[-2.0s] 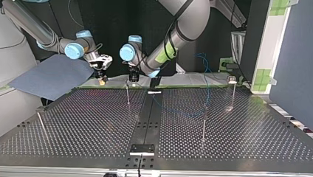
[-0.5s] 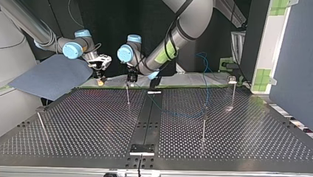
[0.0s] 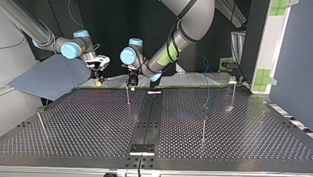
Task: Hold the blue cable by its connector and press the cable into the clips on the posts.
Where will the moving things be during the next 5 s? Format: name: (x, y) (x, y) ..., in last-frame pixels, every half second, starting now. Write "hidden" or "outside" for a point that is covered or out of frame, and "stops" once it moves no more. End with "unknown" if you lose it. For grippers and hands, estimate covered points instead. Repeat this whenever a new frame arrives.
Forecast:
blue cable: (173, 113) (173, 112) (172, 111) (171, 108) (170, 107) (169, 107) (170, 102) (169, 104) (168, 107) stops
robot's left gripper: (133, 90) (136, 90) (138, 92) (141, 96) (141, 100) (142, 99) (143, 96) (142, 90) (138, 85) (134, 76) (131, 79)
robot's right gripper: (100, 81) (100, 82) (98, 83) (96, 86) (94, 89) (94, 89) (95, 89) stops

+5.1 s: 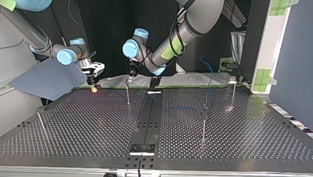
robot's left gripper: (131, 79) (132, 79) (132, 79) (131, 77) (131, 78) (136, 75) (142, 70) (150, 62) (158, 54) (168, 44) (173, 40)

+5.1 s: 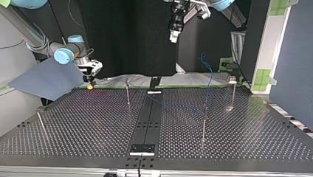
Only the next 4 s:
blue cable: (167, 105) (164, 101) (162, 96) stops
robot's right gripper: (92, 84) (82, 92) (77, 98) stops

